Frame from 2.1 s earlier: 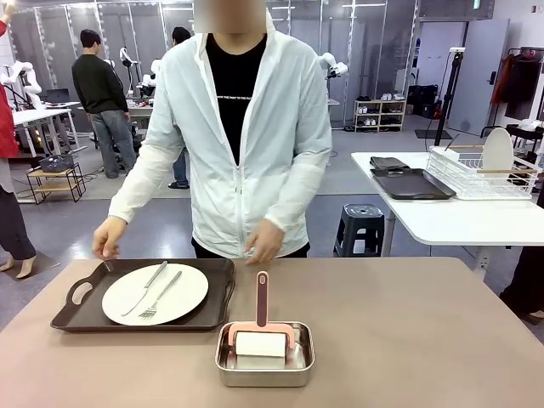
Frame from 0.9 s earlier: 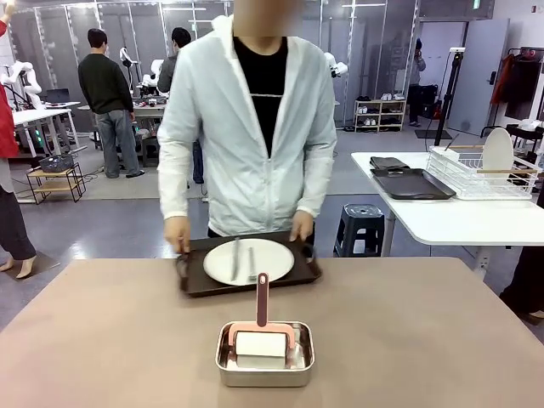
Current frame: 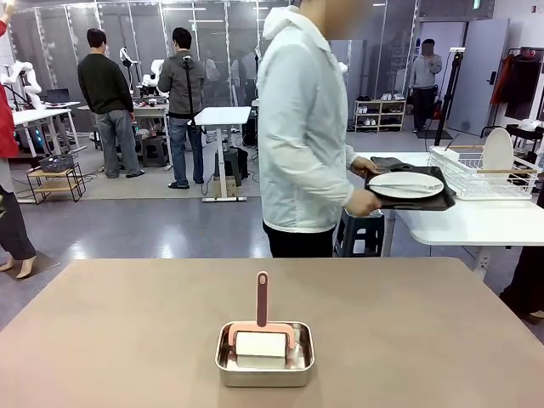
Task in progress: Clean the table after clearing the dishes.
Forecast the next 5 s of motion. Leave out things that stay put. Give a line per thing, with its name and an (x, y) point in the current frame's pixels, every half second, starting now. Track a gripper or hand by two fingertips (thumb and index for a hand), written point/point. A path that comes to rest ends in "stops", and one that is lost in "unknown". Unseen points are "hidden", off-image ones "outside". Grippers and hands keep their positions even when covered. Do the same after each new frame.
dark brown tray: (410, 188) (416, 174) (411, 179) stops
white plate: (406, 184) (404, 167) (405, 176) (409, 178) stops
silver knife: (405, 185) (405, 168) (405, 177) (409, 179) (410, 180) (411, 180) (411, 180) (411, 180) (411, 180) (411, 179) (403, 143)
silver fork: (414, 184) (410, 167) (411, 175) (413, 178) stops
dark grey cloth: (388, 163) hidden (388, 163) (388, 163) (388, 163) (388, 163) hidden (386, 132) (387, 137) (390, 141) (402, 145)
hand on the left: (379, 203)/(372, 212) (411, 182)/(406, 195) (404, 183)/(400, 194) (405, 186)/(401, 196) (403, 187)/(398, 197) (406, 187)/(401, 196) (407, 183)/(400, 192) (403, 176)/(397, 187) (408, 176)/(403, 184) (410, 174)/(403, 180) (400, 143)/(401, 148)
hand on the right: (376, 169)/(371, 176) outside outside outside outside outside outside (378, 119)/(377, 132) outside outside outside
robot's left gripper: outside (91, 228)/(97, 218) (131, 257)/(137, 241) (131, 257)/(137, 242) (170, 274)/(180, 255) (214, 279)/(220, 262) (237, 285)/(241, 268) (247, 284)/(253, 269) (253, 287)/(260, 273) (255, 299)/(262, 284) (256, 302)/(263, 287)

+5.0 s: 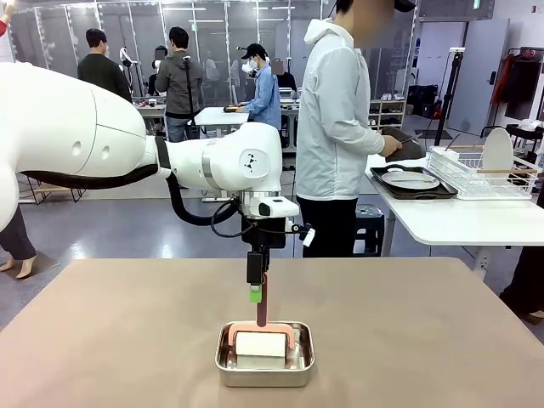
silver knife: (403, 143) (401, 136) (398, 134) (409, 130) (435, 132) (445, 143) (445, 149) (445, 154) stops
silver fork: (413, 179) (413, 179) (413, 179) (413, 179) (413, 179) (411, 177) (405, 171) (400, 165) (401, 157) (404, 147) (414, 139)
pink lint roller: (262, 323) (262, 323) (262, 323) (262, 323) (262, 319) (256, 308) (243, 293) (230, 278) (219, 276) (208, 277) (198, 285)
dark grey cloth: (402, 145) (400, 137) (397, 136) (398, 133) hidden (377, 147) hidden hidden hidden (403, 148) (400, 141)
white plate: (498, 156) (498, 156) (498, 156) (498, 156) (498, 156) (496, 157) (490, 160) (484, 163) stops
hand on the left: (400, 143)/(401, 148) (398, 137)/(398, 143) (394, 136)/(394, 142) (404, 134)/(404, 140) (432, 132)/(432, 139) (439, 138)/(438, 146) (424, 147)/(421, 155) (409, 156)/(404, 164) (404, 151)/(402, 158) (403, 143)/(403, 148) (409, 138)/(411, 143)
robot's left gripper: (256, 302)/(263, 287) (257, 305)/(264, 291) (260, 307)/(264, 297) (263, 304)/(264, 303) (264, 304)/(264, 303) (261, 277)/(261, 274) (236, 250)/(232, 248) (216, 253)/(209, 253) (225, 251)/(218, 251) (200, 247)/(193, 250) (183, 268)/(177, 273)

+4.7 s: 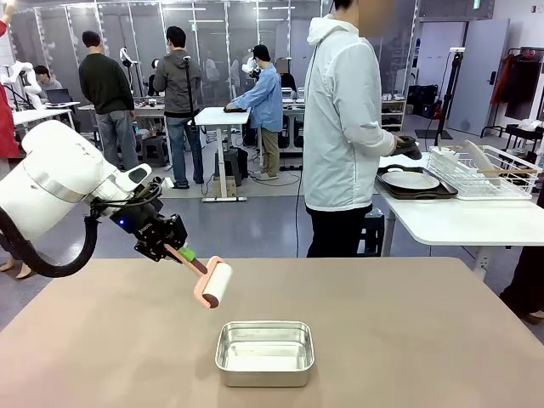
white plate: (411, 180) (411, 180) (411, 180) (411, 180) (411, 180) (410, 179) (402, 164) (404, 154) (412, 147) (407, 142) (407, 139)
silver fork: (405, 144) (419, 135) (441, 144) (448, 154) stops
pink lint roller: (204, 277) (194, 290) (189, 295) (183, 301) (170, 303) (142, 304) (115, 303) (87, 303) (64, 303) (54, 293) (55, 280)
dark grey cloth: (403, 148) (398, 137) (389, 144) (383, 150) hidden hidden hidden (407, 144) (403, 142) (409, 133) (413, 127)
hand on the left: (402, 139)/(404, 145) (414, 137)/(416, 142) (440, 139)/(441, 146) (450, 147)/(447, 155) (427, 174)/(424, 182) (416, 178)/(416, 187) (404, 161)/(402, 170) (400, 149)/(397, 159) (406, 143)/(402, 154) (402, 139)/(398, 150) (401, 137)/(397, 148)
hand on the right: outside outside outside outside outside outside outside (403, 138)/(405, 143) outside (405, 126)/(406, 131) (405, 125)/(406, 130)
robot's left gripper: (191, 258)/(184, 261) (177, 276)/(172, 282) (174, 284)/(169, 290) (167, 287)/(163, 293) (153, 292)/(149, 298) (123, 293)/(119, 299) (95, 290)/(89, 295) (68, 287)/(60, 292) (50, 286)/(40, 290) (35, 283)/(25, 285) (47, 250)/(36, 251)

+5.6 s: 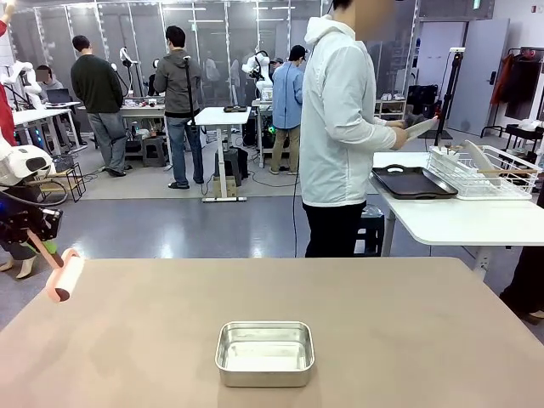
white plate: (413, 132) (456, 122) (480, 135) (484, 142) (488, 150) (492, 157) stops
pink lint roller: (60, 269) (60, 269) (60, 269) (116, 262) (173, 256) (227, 257) (263, 283) (265, 301) (263, 309) (260, 314) (258, 320)
dark grey cloth: (412, 125) (387, 150) (382, 150) hidden hidden hidden hidden (380, 149) (381, 153) (382, 158) (382, 161)
white plate: (483, 163) (483, 163) (483, 163) (490, 161) (498, 159) (506, 157) stops
hand on the left: (406, 133)/(403, 144) (456, 122)/(455, 132) (481, 123)/(484, 133) (493, 127)/(494, 138) (504, 131)/(504, 143) (507, 136)/(506, 145) (468, 162)/(463, 173) (408, 179)/(401, 191) (379, 191)/(376, 200) (358, 202)/(360, 207) (340, 211)/(347, 213)
hand on the right: (403, 122)/(406, 127) outside outside outside outside outside outside (379, 139)/(377, 148) outside outside outside
robot's left gripper: (48, 250)/(37, 251) (48, 250)/(37, 251) (48, 250)/(37, 251) (75, 239)/(66, 237) (151, 227)/(148, 220) (230, 247)/(231, 239) (267, 271)/(267, 263) (269, 292)/(269, 285) (269, 293)/(270, 286) (264, 298)/(265, 292) (259, 307)/(260, 301)

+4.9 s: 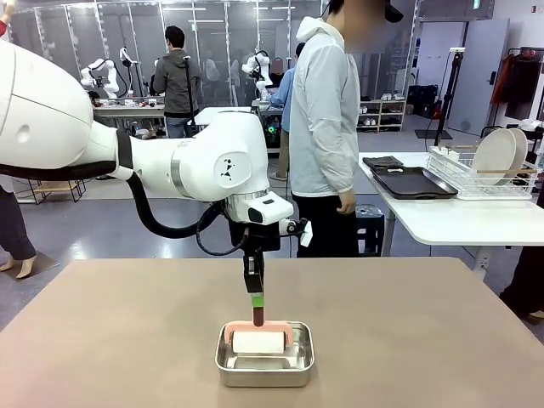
hand on the left: (342, 211)/(348, 213) (339, 204)/(347, 207) (323, 206)/(319, 212) outside outside outside (233, 234)/(230, 241) (231, 240)/(227, 247) (229, 246)/(223, 252) (220, 250)/(215, 256) (213, 252)/(209, 258)
hand on the right: outside outside (357, 201)/(360, 207) (329, 211)/(332, 216) (327, 225)/(330, 231) (324, 239)/(328, 247) (332, 250)/(336, 257) (322, 252)/(327, 258) (313, 253)/(318, 258) (306, 252)/(311, 258) (301, 252)/(306, 258)
robot's left gripper: (260, 305)/(260, 299) (260, 310)/(260, 304) (260, 307)/(261, 302) (260, 307)/(261, 301) (260, 306)/(262, 287) (260, 295)/(262, 274) (260, 292)/(261, 270) (260, 293)/(262, 271) (260, 292)/(262, 271) (239, 239)/(235, 225) (131, 201)/(123, 206)

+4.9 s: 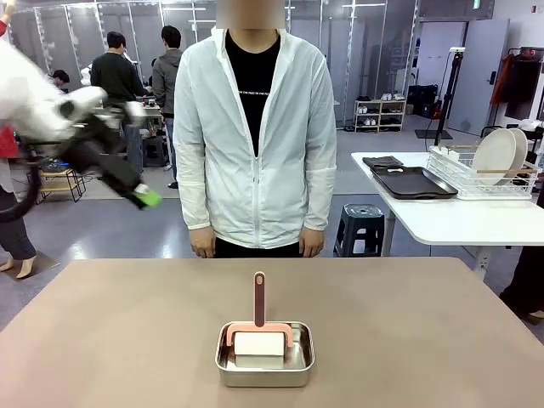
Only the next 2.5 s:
robot's left gripper: (157, 205)/(149, 206) (32, 212)/(31, 226) outside outside stops

